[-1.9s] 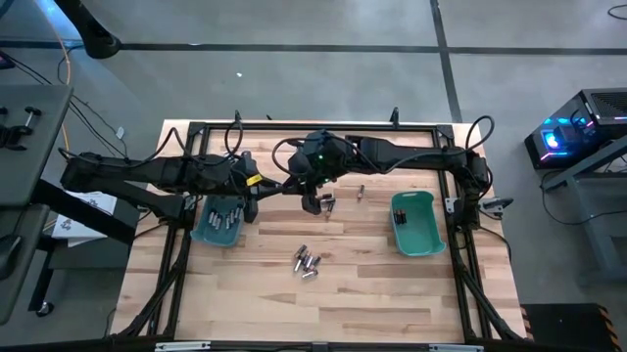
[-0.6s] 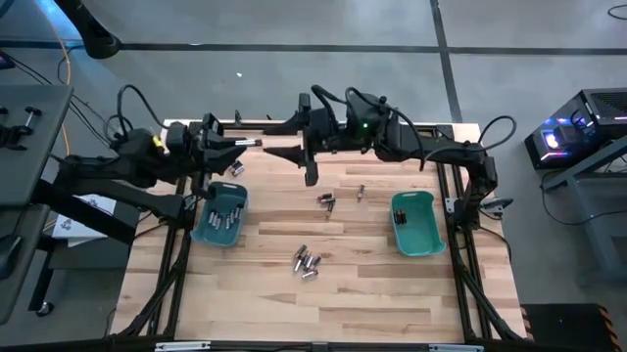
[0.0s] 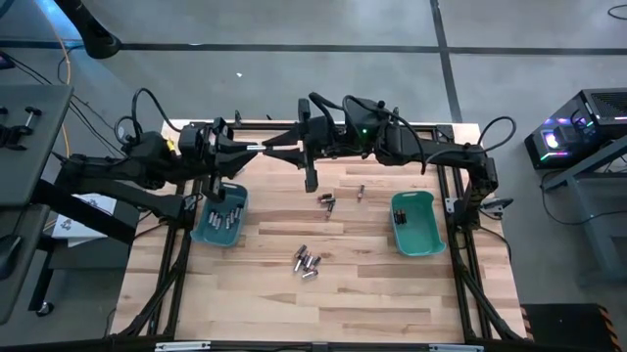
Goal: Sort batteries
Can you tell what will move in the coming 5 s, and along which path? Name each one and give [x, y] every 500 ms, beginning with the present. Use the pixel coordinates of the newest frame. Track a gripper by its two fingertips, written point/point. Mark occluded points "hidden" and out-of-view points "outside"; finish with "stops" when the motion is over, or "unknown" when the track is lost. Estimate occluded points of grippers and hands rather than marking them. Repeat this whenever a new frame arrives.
silver battery: [260, 148] [278, 165] [292, 179] [294, 180] [294, 181] [292, 180] [282, 179] hidden hidden hidden hidden
robot's left gripper: [257, 145]/[257, 148] [264, 150]/[263, 160] [292, 174]/[294, 186] [294, 171]/[296, 181] [298, 176]/[300, 185] [299, 180]/[299, 183] [268, 186]/[269, 188] [220, 220]/[222, 220] [222, 221]/[224, 221] [224, 224]/[226, 224] [221, 226]/[226, 227]
robot's right gripper: [265, 153]/[265, 147] [285, 158]/[285, 156] [298, 179]/[298, 177] [300, 180]/[300, 178] [299, 181]/[299, 179] [299, 181]/[299, 178] [299, 159]/[304, 148] stops

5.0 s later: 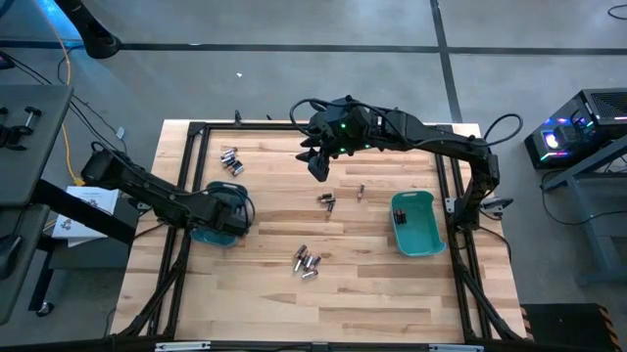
black and copper battery: [404, 216] [404, 216] [404, 216] [404, 216] [404, 216] [405, 216] [410, 216] [419, 216] [420, 215] [419, 215] hidden
robot's left gripper: [221, 226]/[226, 227] [215, 217]/[221, 219] [230, 177]/[235, 177] [230, 163]/[234, 165] [241, 166]/[246, 168] [246, 172]/[251, 174] stops
robot's right gripper: [297, 157]/[302, 146] [313, 142]/[317, 131] [333, 178]/[334, 167] [340, 195]/[342, 184] [361, 192]/[356, 183] [362, 195]/[356, 186] [358, 193]/[358, 193] [354, 197]/[353, 195] [352, 199]/[352, 195] [345, 185]/[346, 185] [394, 212]/[395, 212]

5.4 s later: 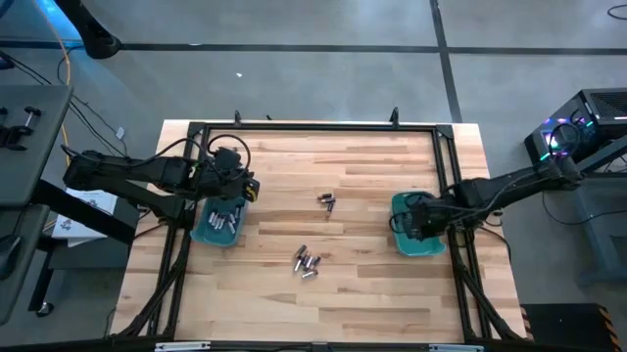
robot's right gripper: [419, 237]/[419, 237] [413, 227]/[414, 227] [411, 228]/[415, 228] [410, 231]/[418, 231] [399, 211]/[408, 210] [346, 202]/[349, 194] [324, 212]/[322, 202] [330, 216]/[324, 208] [334, 214]/[331, 210] [332, 218]/[332, 217] [362, 208]/[362, 207]

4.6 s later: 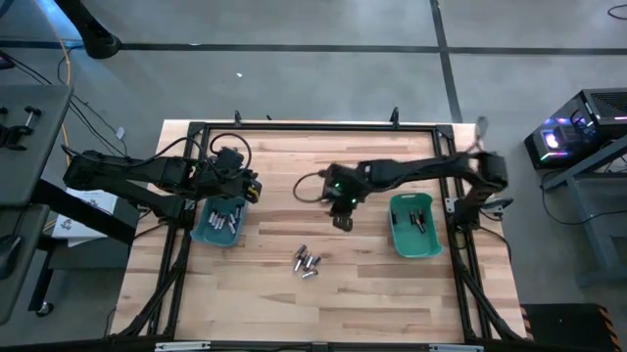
robot's right gripper: [331, 215]/[331, 214] [375, 209]/[376, 208] [407, 220]/[408, 220] [406, 222]/[407, 222] [401, 219]/[404, 219] [398, 215]/[405, 214] [367, 187]/[371, 183] [328, 194]/[331, 187] [329, 203]/[332, 190] [330, 211]/[331, 200] [333, 214]/[333, 213]

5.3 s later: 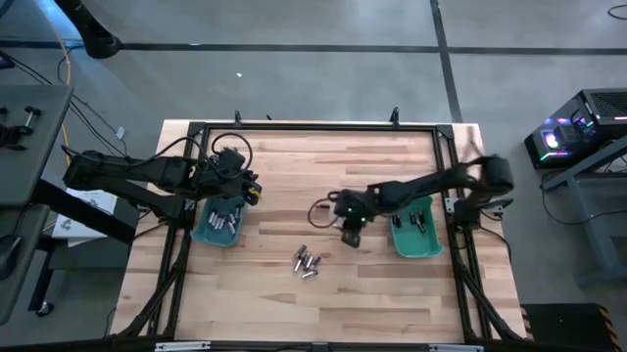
robot's right gripper: [341, 228]/[341, 227] [396, 232]/[397, 231] [412, 234]/[413, 234] [404, 226]/[409, 226] [404, 224]/[411, 223] [355, 173]/[360, 168] [323, 193]/[323, 185] [320, 203]/[320, 196] [326, 210]/[326, 208] [323, 190]/[324, 189] [391, 229]/[392, 228]

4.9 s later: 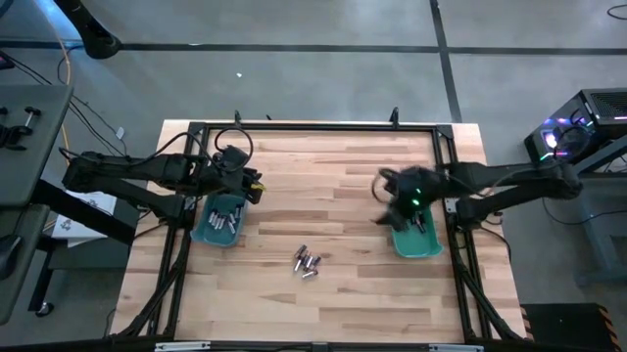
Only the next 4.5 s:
robot's right gripper: [376, 221]/[376, 220] [405, 236]/[407, 235] [401, 232]/[402, 232] [398, 234]/[401, 233] [398, 231]/[401, 230] [400, 234]/[402, 232] [400, 239]/[406, 236] [409, 241]/[417, 240] [377, 209]/[379, 201] [334, 251]/[330, 241]

